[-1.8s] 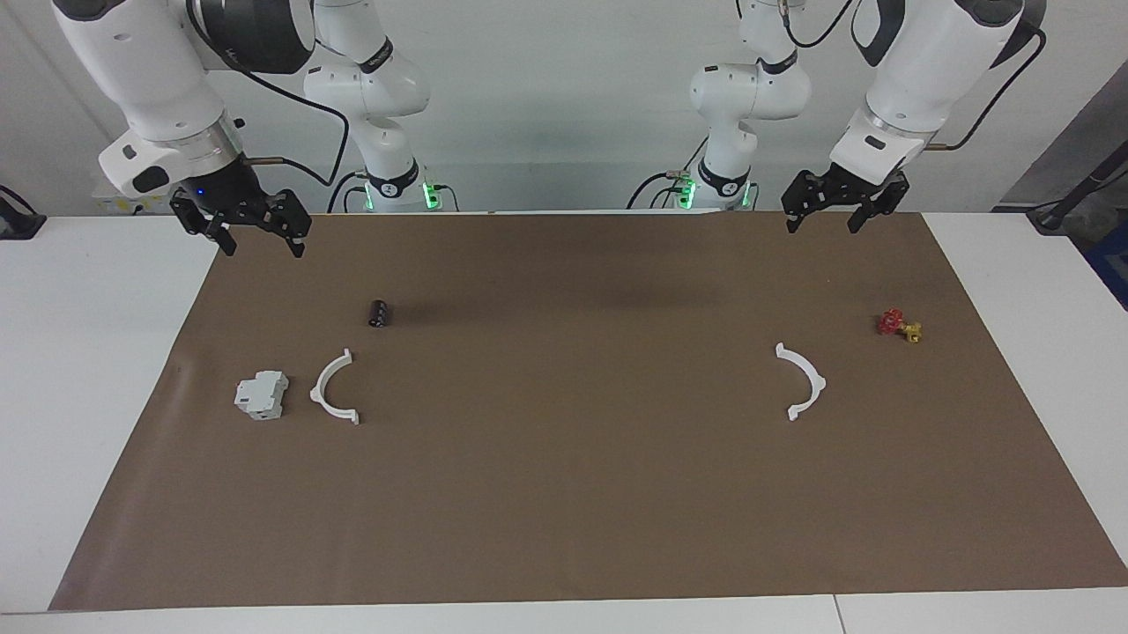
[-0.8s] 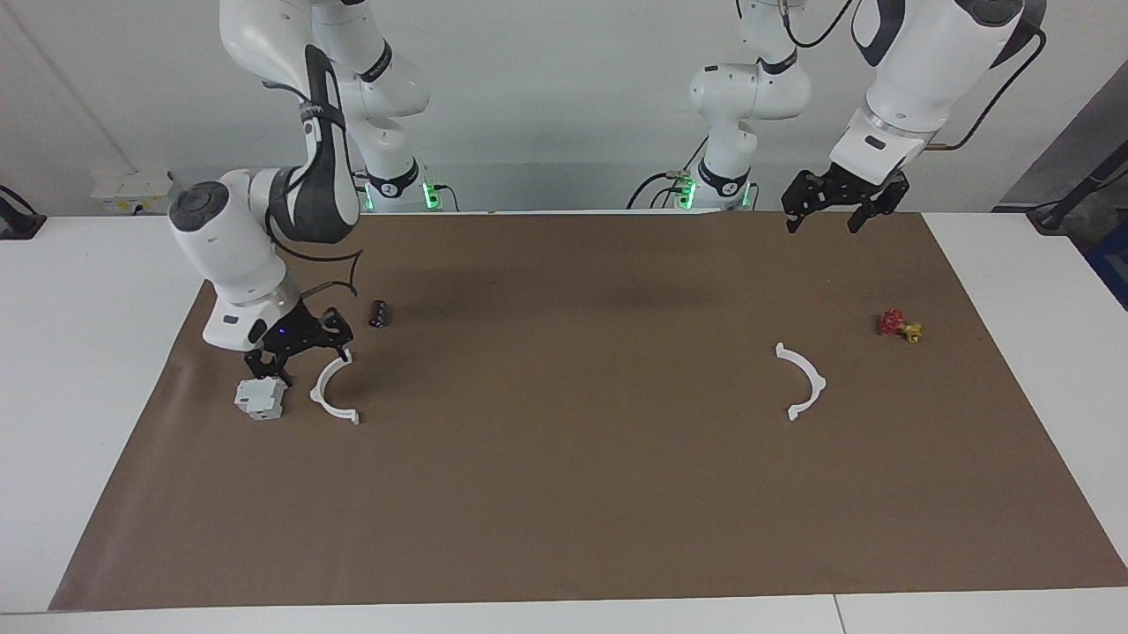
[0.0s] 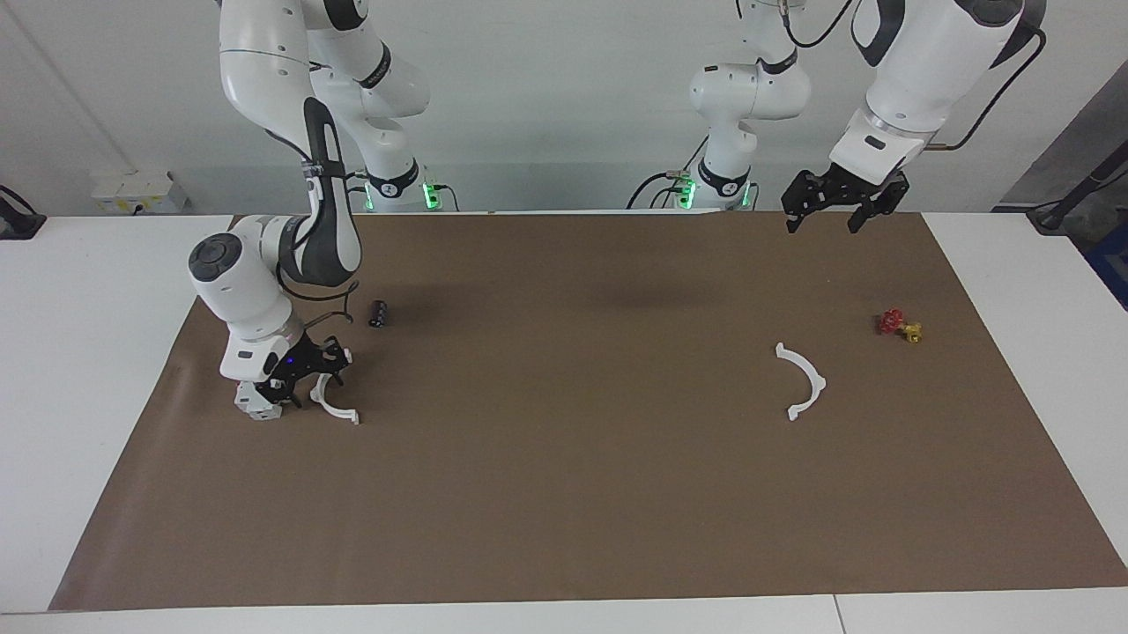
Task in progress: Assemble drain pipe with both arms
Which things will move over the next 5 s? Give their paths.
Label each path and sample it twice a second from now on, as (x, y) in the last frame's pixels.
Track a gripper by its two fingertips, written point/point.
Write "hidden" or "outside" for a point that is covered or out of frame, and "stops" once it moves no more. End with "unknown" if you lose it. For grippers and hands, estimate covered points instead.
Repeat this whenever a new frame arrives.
white half-ring pipe clamp: (331, 386) (343, 383) (383, 377) (471, 372) (565, 370) (579, 372) stops
robot's left gripper: (797, 227)/(854, 226) (797, 227)/(854, 226) (797, 227)/(854, 226) (797, 227)/(854, 226) (797, 227)/(854, 226) (797, 227)/(854, 226) (797, 227)/(854, 226) (810, 244)/(867, 242) (797, 343)/(847, 338) (816, 379)/(859, 368) (791, 377)/(834, 369)
robot's right gripper: (298, 404)/(336, 384) (313, 403)/(324, 397) (385, 388)/(396, 385) (495, 362)/(506, 361) (546, 375)/(557, 375) (560, 378)/(570, 377) (556, 376)/(580, 373) (492, 342)/(546, 341) (335, 312)/(393, 318) (258, 288)/(315, 293) (220, 259)/(283, 262)

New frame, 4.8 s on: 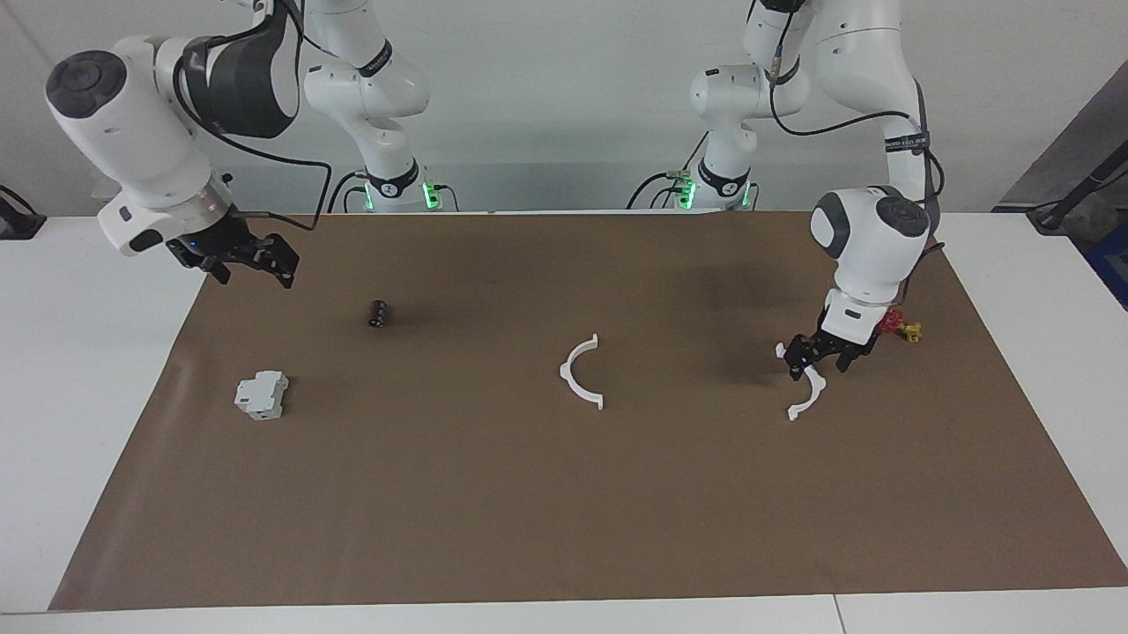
white half-ring pipe clamp: (804, 380) (804, 380) (803, 380) (801, 379) (779, 383) (689, 367) (641, 351) (637, 363) (623, 363) stops
robot's left gripper: (800, 377)/(843, 369) (791, 374)/(835, 369) (799, 373)/(843, 370) (811, 376)/(822, 375) (807, 380)/(810, 379) (693, 360)/(697, 358) (644, 339)/(647, 337) (642, 358)/(644, 356) (626, 353)/(629, 351) stops
robot's right gripper: (225, 276)/(285, 280) (213, 229)/(279, 231) stops

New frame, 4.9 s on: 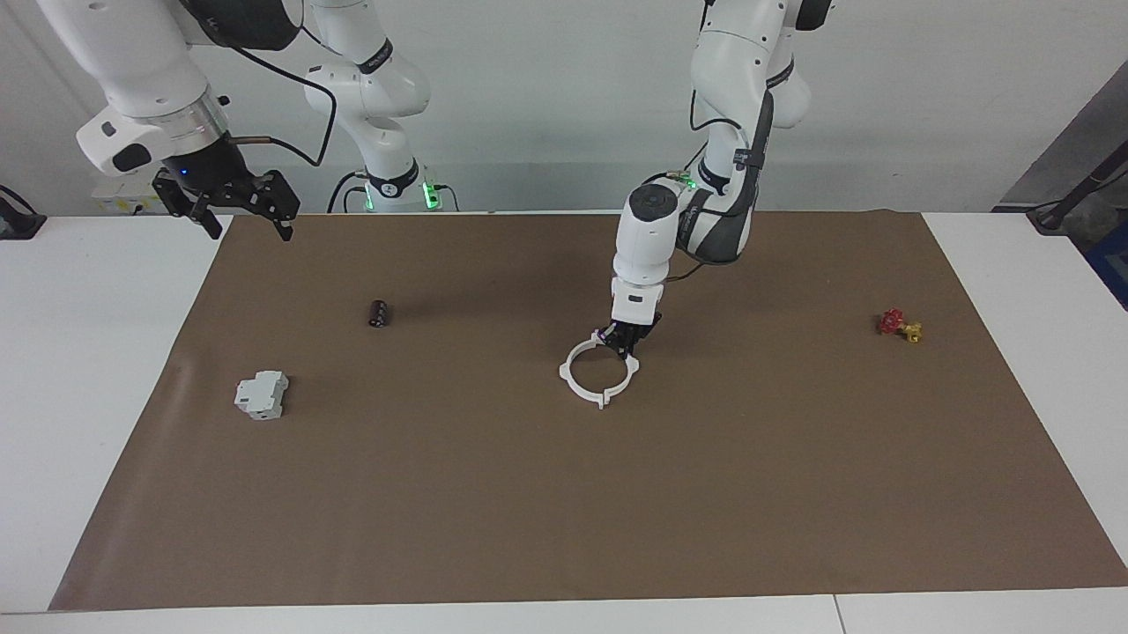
robot's left gripper: (623, 358)/(626, 357) (623, 359)/(626, 358) (622, 360)/(625, 359) (616, 366)/(636, 355) (616, 365)/(654, 345) (698, 336)/(747, 321) (758, 318)/(813, 313) (819, 254)/(879, 251) (794, 253)/(854, 253) stops

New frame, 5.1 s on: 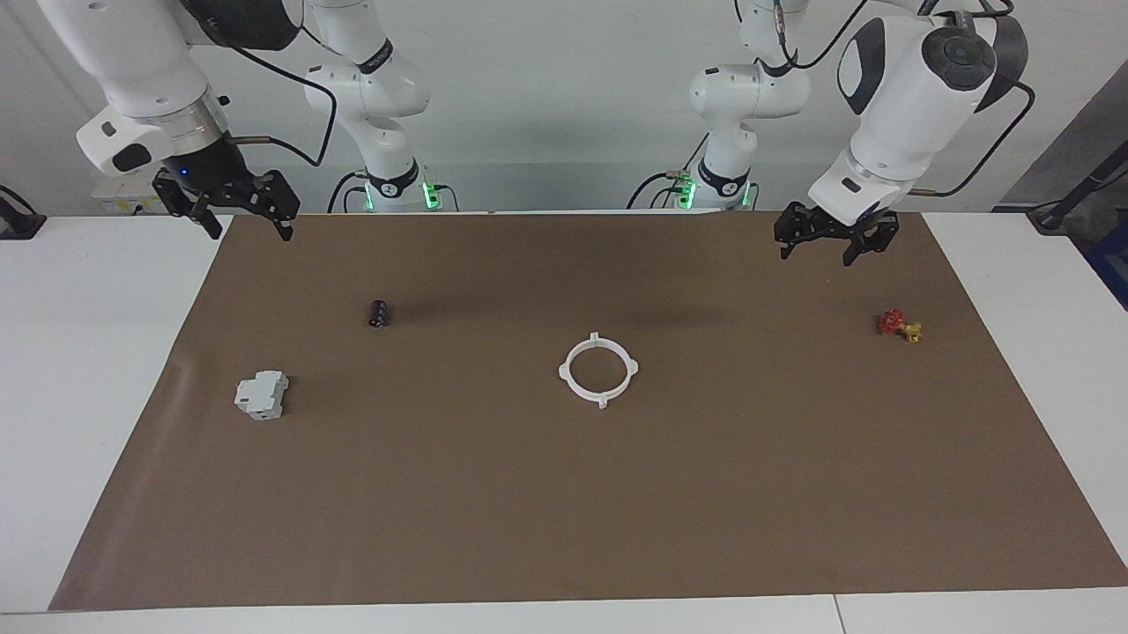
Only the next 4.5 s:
robot's left gripper: (794, 253)/(853, 257) (798, 249)/(857, 253) (810, 236)/(869, 239) (840, 227)/(900, 231) (821, 226)/(881, 232) stops

